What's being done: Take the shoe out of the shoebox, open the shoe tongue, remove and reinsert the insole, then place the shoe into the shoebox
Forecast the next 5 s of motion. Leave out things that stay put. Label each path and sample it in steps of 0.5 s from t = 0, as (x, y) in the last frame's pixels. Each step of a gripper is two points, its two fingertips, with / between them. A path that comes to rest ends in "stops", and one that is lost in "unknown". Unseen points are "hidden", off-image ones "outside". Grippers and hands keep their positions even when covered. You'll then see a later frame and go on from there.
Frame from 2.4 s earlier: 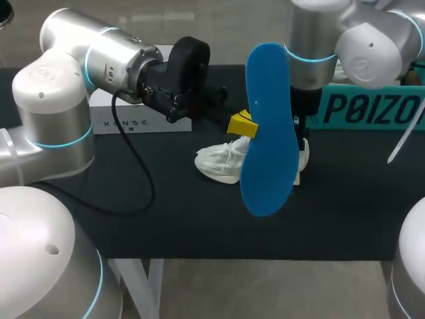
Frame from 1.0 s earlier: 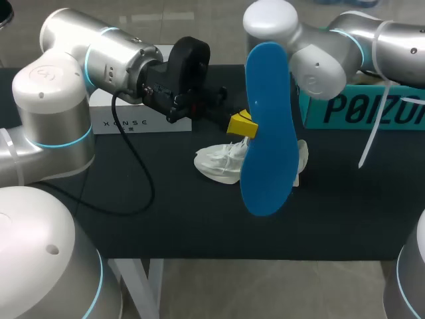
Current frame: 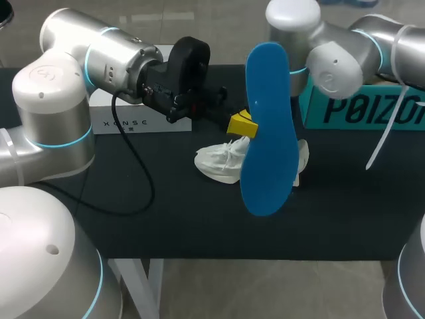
white sneaker: (254, 161) (254, 162) (256, 163) (261, 160) (265, 155) (266, 152) (265, 152) (262, 153) stops
robot's right gripper: (275, 152)/(281, 128) (266, 151)/(269, 138) (270, 149)/(270, 148) (279, 148)/(280, 147) (277, 149)/(279, 149) (276, 150)/(278, 151) (275, 147)/(277, 148) (272, 152)/(275, 152) (266, 123)/(289, 129) (272, 122)/(297, 133) (296, 69)/(311, 97)

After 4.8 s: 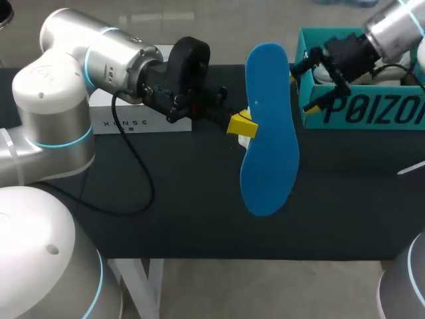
blue and black insole: (270, 132) (270, 132) (270, 132) (267, 125) (261, 123) (260, 114) (262, 92) (267, 94) (271, 98) (276, 91) (288, 85)
robot's left gripper: (256, 131)/(256, 132) (256, 131)/(256, 132) (256, 131)/(256, 132) (256, 136)/(256, 136) (251, 127)/(250, 127) (247, 118)/(247, 118) (250, 95)/(250, 96) (250, 95)/(250, 95) (258, 101)/(258, 101) (265, 89)/(265, 89) (279, 87)/(279, 87)
robot's right gripper: (281, 90)/(301, 111) (317, 44)/(322, 78) (325, 46)/(317, 77) (326, 44)/(319, 77) (327, 45)/(320, 77) (327, 45)/(320, 78) (327, 45)/(319, 78) (326, 45)/(319, 77) (320, 51)/(314, 85) (307, 50)/(303, 83) (301, 58)/(299, 75)

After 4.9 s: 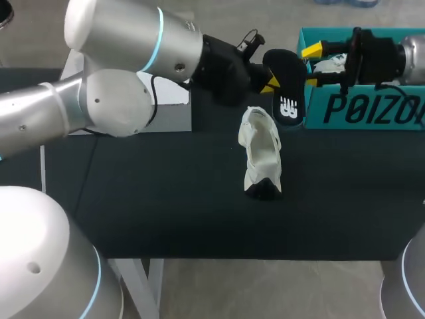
blue and black insole: (286, 86) (296, 80) (294, 89) (293, 93) (285, 99) (277, 104) (268, 96) stops
robot's left gripper: (276, 86)/(276, 87) (287, 86)/(286, 86) (283, 86)/(270, 106) (268, 58)/(236, 83) (271, 52)/(235, 73) (285, 43)/(244, 53) (296, 49)/(254, 52) (293, 51)/(250, 52) stops
robot's right gripper: (301, 56)/(299, 76) (297, 68)/(297, 71) (297, 72)/(297, 74) (292, 81)/(292, 83) (288, 89)/(288, 91) (279, 90)/(279, 91) (272, 83)/(272, 84) stops

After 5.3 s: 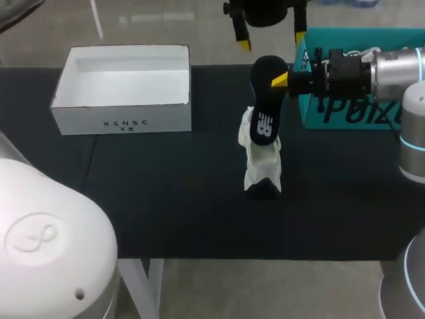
blue and black insole: (268, 99) (270, 99) (275, 108) (282, 90) (284, 79) (281, 79) (279, 81) (275, 83) (265, 82) (262, 86) (265, 98)
robot's left gripper: (294, 44)/(251, 50) (283, 33)/(243, 47) (271, 28)/(240, 51) (269, 21)/(247, 53) (266, 43)/(252, 73) (279, 42)/(270, 71) (276, 57)/(273, 65) (272, 72)/(272, 74) (257, 69)/(257, 71) (255, 69)/(255, 71) (256, 77)/(255, 79)
robot's right gripper: (272, 85)/(272, 87) (274, 85)/(275, 87) (279, 92)/(279, 94) (285, 74)/(285, 76) (290, 63)/(290, 65) (283, 64)/(283, 66) (281, 66)/(281, 68) (287, 68)/(286, 79) (329, 74)/(333, 102) (352, 76)/(363, 102) (364, 79)/(377, 103)

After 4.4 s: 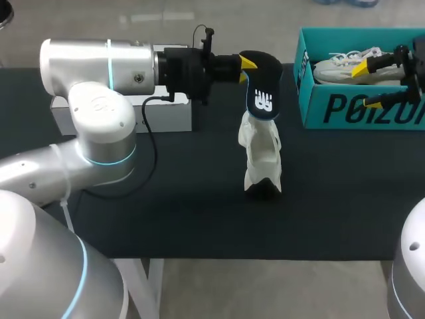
blue and black insole: (262, 84) (264, 96) (270, 110) (276, 124) (279, 138) (274, 148) (270, 152) (268, 153) stops
robot's left gripper: (255, 69)/(255, 71) (255, 70)/(254, 72) (261, 98)/(261, 100) (267, 118)/(266, 120) (275, 143)/(274, 144) (272, 149)/(271, 150) (265, 150)/(264, 151) (261, 149)/(260, 151) (260, 148)/(259, 150) (268, 146)/(264, 152) (261, 155)/(260, 156)
robot's right gripper: (351, 76)/(362, 102) (356, 79)/(369, 104) (377, 78)/(390, 102) (374, 88)/(389, 108) stops

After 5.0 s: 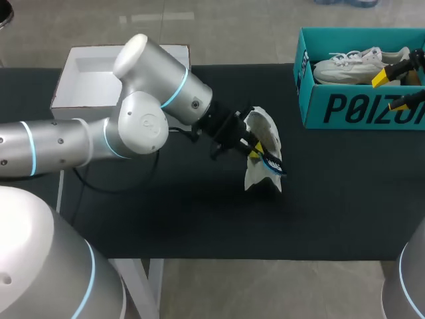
blue and black insole: (267, 150) (264, 146) (264, 148) (263, 147) (262, 145) stops
robot's left gripper: (261, 155)/(260, 156) (258, 149)/(257, 150) (267, 142)/(255, 159) (261, 154)/(260, 155) (258, 150)/(257, 151) (265, 142)/(255, 159) (260, 152)/(259, 153) (257, 144)/(256, 145) (266, 142)/(260, 152) (261, 152)/(260, 153) (263, 155)/(263, 156)

